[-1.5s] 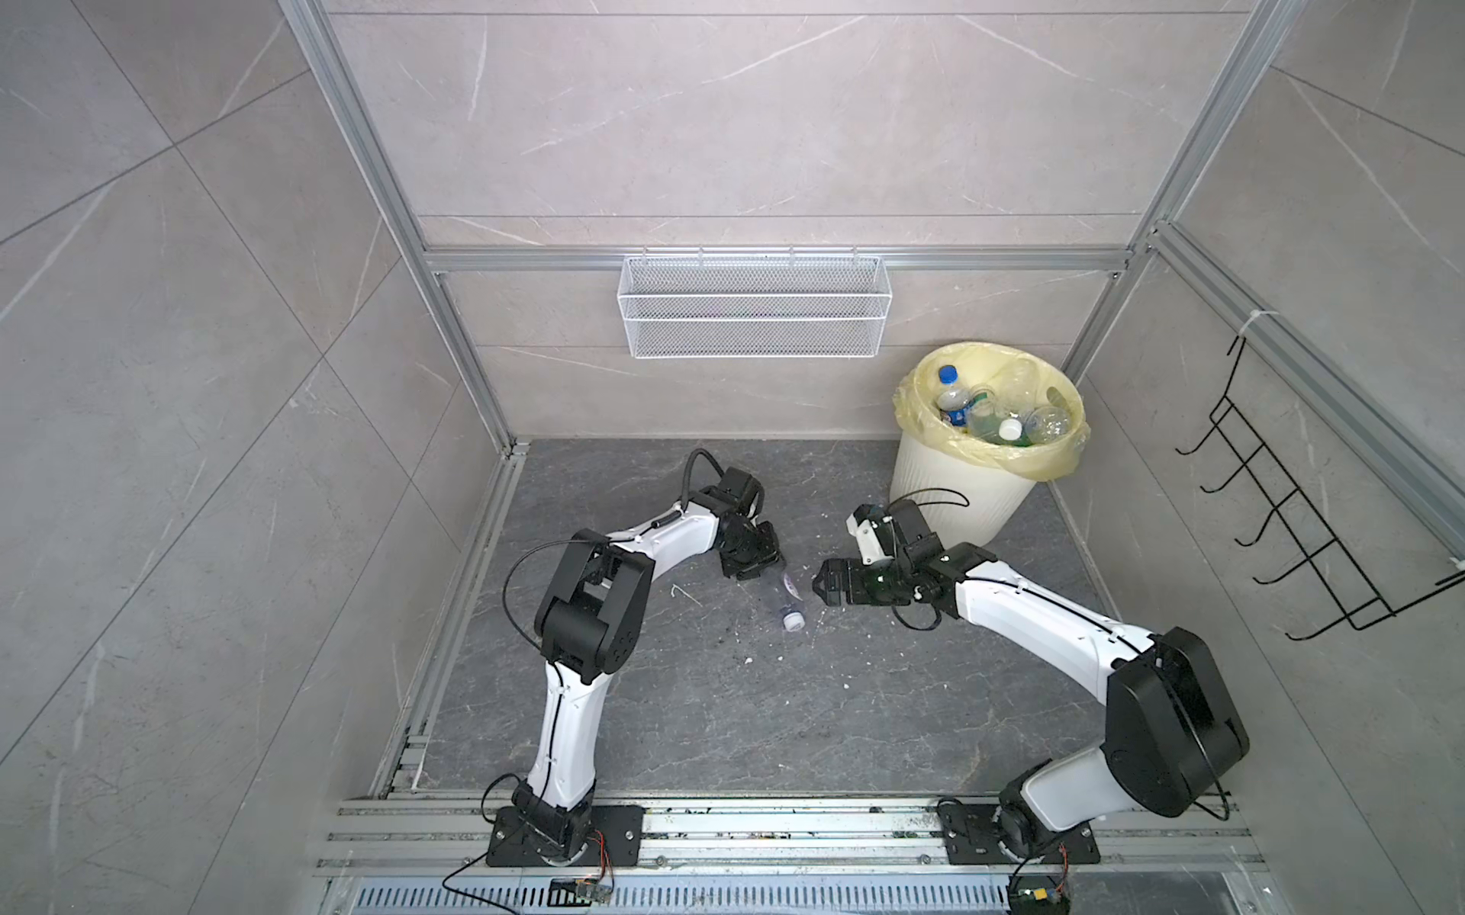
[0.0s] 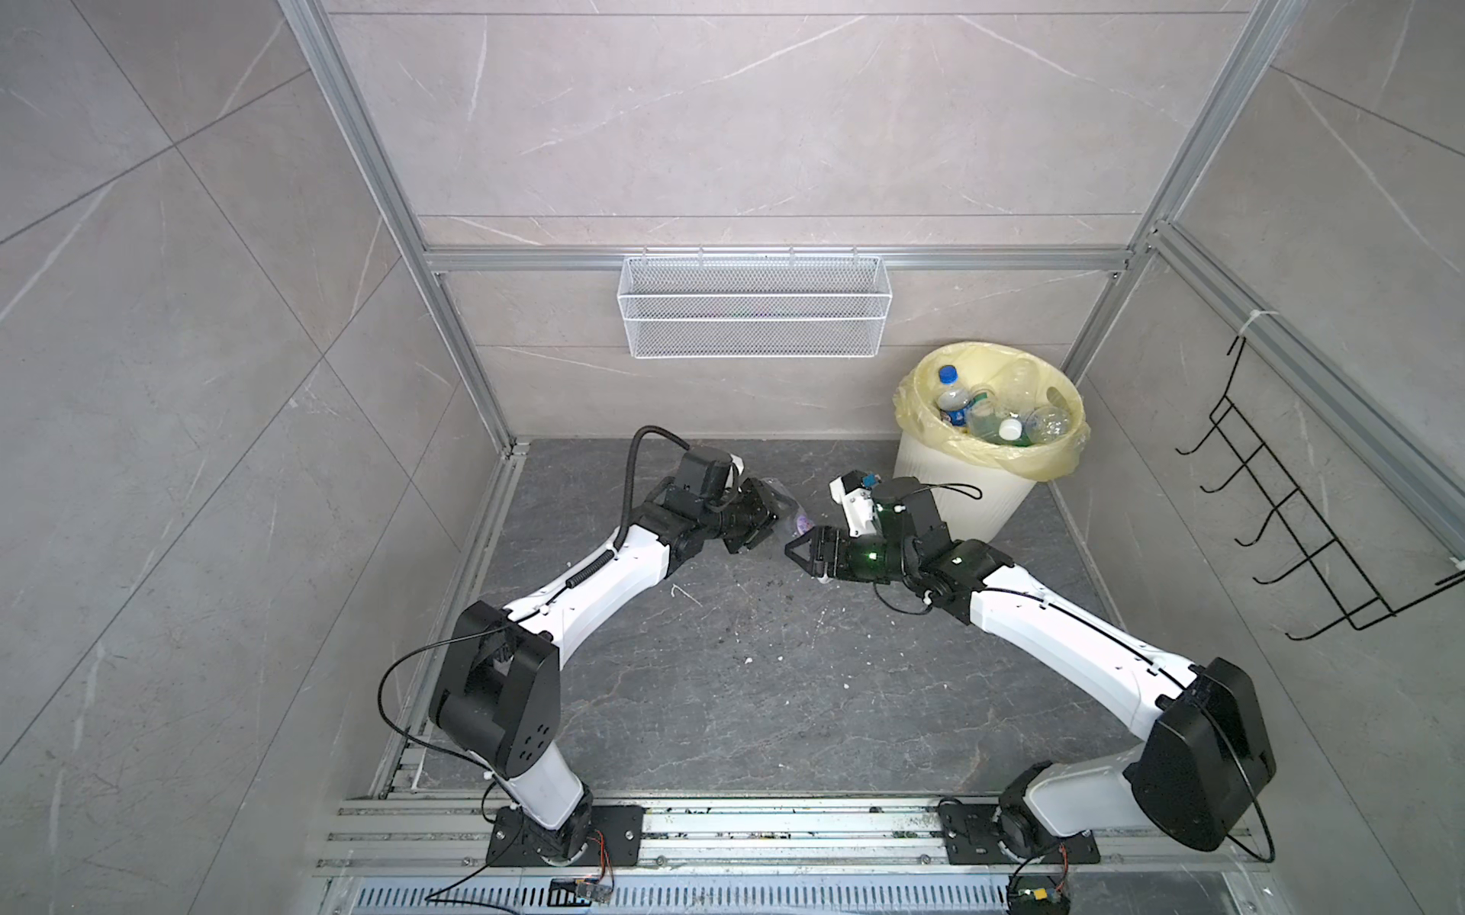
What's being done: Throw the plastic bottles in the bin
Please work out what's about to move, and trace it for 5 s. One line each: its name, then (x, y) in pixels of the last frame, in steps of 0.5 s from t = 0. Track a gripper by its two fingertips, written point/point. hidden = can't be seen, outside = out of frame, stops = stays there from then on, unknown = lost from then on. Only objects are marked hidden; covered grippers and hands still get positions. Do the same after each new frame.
clear bottle with purple label: (792, 524) (803, 521) (902, 429) (973, 367) (973, 381) (973, 395) stops
robot's left gripper: (784, 522)/(798, 507) (777, 530)/(804, 502) (769, 483)/(808, 449) (851, 437)/(902, 423) (857, 442)/(912, 441) (847, 465)/(902, 463) (814, 469)/(871, 472) (655, 471)/(719, 475) (535, 559)/(597, 547) (535, 581)/(591, 569) (551, 572)/(605, 564)
robot's right gripper: (786, 550)/(817, 555) (795, 548)/(820, 551) (866, 487)/(896, 493) (1008, 361)/(1044, 376) (1000, 351)/(1044, 371) (995, 363)/(1056, 390) (994, 375)/(1055, 402) (888, 458)/(950, 462) (894, 529)/(955, 529) (942, 549)/(1005, 560) (943, 558)/(1005, 570)

